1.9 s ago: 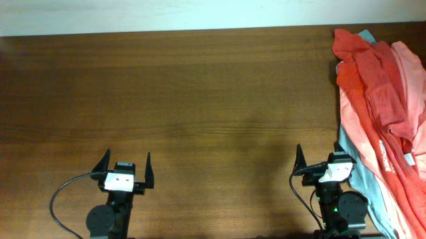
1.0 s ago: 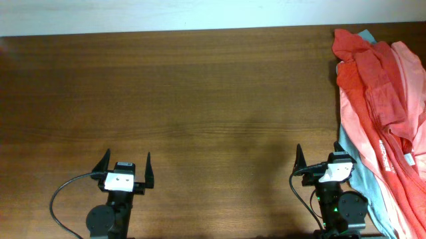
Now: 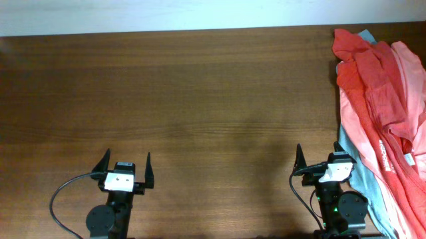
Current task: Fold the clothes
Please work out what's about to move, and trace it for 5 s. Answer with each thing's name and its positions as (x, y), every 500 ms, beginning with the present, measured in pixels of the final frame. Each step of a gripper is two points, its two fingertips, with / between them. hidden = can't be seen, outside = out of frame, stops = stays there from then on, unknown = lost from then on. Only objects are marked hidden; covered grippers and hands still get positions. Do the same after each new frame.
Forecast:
red soccer T-shirt: (383, 112) (383, 112) (383, 112) (383, 112) (383, 112) (383, 112) (383, 112) (383, 112) (380, 111) (365, 106) (290, 107)
robot's left gripper: (109, 150)/(146, 153) (109, 149)/(146, 152) (103, 148)/(141, 148) (103, 132)/(141, 130) (104, 129)/(141, 127) (104, 128)/(141, 127) stops
robot's right gripper: (299, 145)/(334, 143) (300, 145)/(334, 143) (310, 140)/(346, 141) (313, 104)/(351, 106) (360, 81)/(390, 86) (362, 89)/(383, 93) (366, 88)/(378, 91) (364, 93)/(372, 94) (370, 91)/(371, 91) (289, 85)/(289, 85) (166, 105)/(191, 85)

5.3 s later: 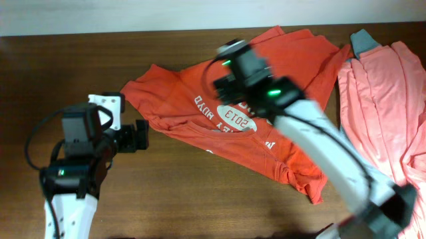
red soccer T-shirt: (245, 108) (244, 108) (238, 106) (223, 101) (198, 98) (178, 95) (178, 95) (177, 95) (174, 98) stops
robot's left gripper: (110, 123)/(145, 123) (148, 145)/(170, 136) (171, 128)/(172, 127) (107, 91)/(108, 91) (116, 132)/(135, 118) (165, 173)/(183, 173) (167, 165)/(182, 164) (171, 167)/(177, 166) (132, 162)/(132, 162) (122, 165)/(123, 164) (132, 177)/(134, 176)
robot's right gripper: (224, 83)/(256, 68) (302, 78)/(345, 73) (303, 80)/(346, 74) (303, 84)/(346, 78) (303, 85)/(346, 79) (303, 85)/(346, 79) (303, 85)/(346, 79) (303, 85)/(346, 79) (303, 85)/(346, 79) (303, 87)/(346, 81) (304, 91)/(346, 85)

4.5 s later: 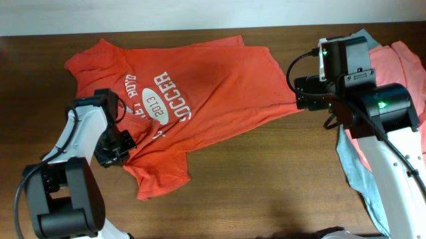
red soccer T-shirt: (173, 100) (173, 100) (174, 100) (174, 100) (173, 101) (173, 101) (176, 95) (191, 105) (213, 128) (207, 44) (205, 45)
robot's left gripper: (123, 166)/(123, 165) (132, 177)/(134, 176) (134, 170)/(134, 170) (102, 159)/(102, 159) (102, 158)/(102, 158) (102, 158)/(102, 158) (110, 159)/(110, 159) (73, 116)/(73, 116) (59, 90)/(59, 90) outside (105, 76)/(105, 76)
robot's right gripper: (304, 88)/(346, 81) (304, 91)/(346, 85) (304, 91)/(346, 85) (295, 94)/(329, 91) (278, 117)/(305, 117) (275, 124)/(291, 125) (292, 106)/(292, 106) (369, 79)/(370, 79) (356, 57)/(356, 57) outside (335, 72)/(335, 72)

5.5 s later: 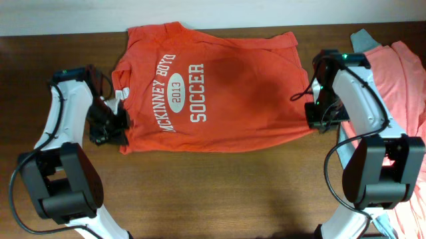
red soccer T-shirt: (208, 93) (211, 103) (211, 103) (211, 104) (211, 104) (210, 105) (207, 109) stops
robot's left gripper: (127, 143)/(127, 143) (126, 176)/(126, 176) (124, 176)/(126, 175) (108, 156)/(122, 150) (122, 154)/(134, 149) (129, 157)/(129, 157) (103, 167)/(105, 166) (101, 175)/(105, 173) (120, 177)/(124, 175) (115, 181)/(128, 175) (122, 177)/(127, 175)
robot's right gripper: (321, 131)/(321, 131) (332, 154)/(332, 154) stops

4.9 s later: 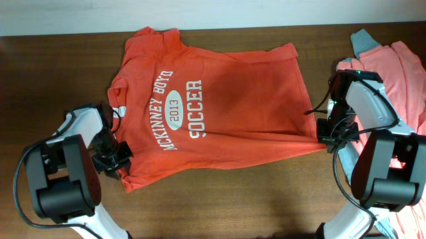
robot's left gripper: (120, 178)/(127, 175) (125, 174)/(125, 174) (110, 170)/(110, 170) (96, 141)/(96, 141) (109, 138)/(109, 138) (106, 121)/(106, 120) (114, 144)/(121, 138) (126, 136)/(137, 129) (134, 136)/(136, 135) (137, 125)/(139, 124) (132, 140)/(135, 139)
robot's right gripper: (329, 152)/(330, 152) (329, 151)/(329, 151) (340, 151)/(340, 151) (337, 139)/(337, 139) (323, 130)/(323, 130) (312, 112)/(315, 113) (309, 118)/(316, 118) (303, 131)/(308, 131) stops

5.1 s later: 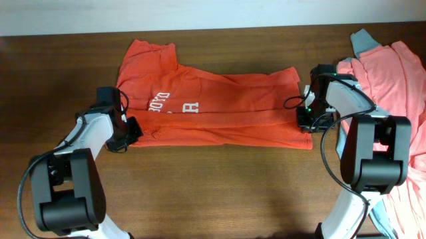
red soccer T-shirt: (202, 105) (197, 112) (192, 120) (190, 126) (189, 127) (189, 128) (190, 130) (192, 134) stops
robot's left gripper: (131, 141)/(133, 140) (128, 148)/(131, 146) (126, 168)/(127, 167) (122, 176)/(124, 175) (108, 172)/(124, 161) (106, 170)/(123, 159) (106, 170)/(123, 159) (106, 169)/(122, 158) (98, 117)/(120, 109) (107, 87)/(127, 84) (101, 80)/(119, 76)
robot's right gripper: (302, 132)/(308, 132) (304, 143)/(310, 143) (309, 158)/(316, 158) (311, 159)/(315, 160) (307, 136)/(307, 136) (289, 152)/(290, 152) (291, 168)/(291, 168) (295, 175)/(296, 175) (295, 123)/(313, 123) (297, 127)/(315, 127) (297, 128)/(315, 128)

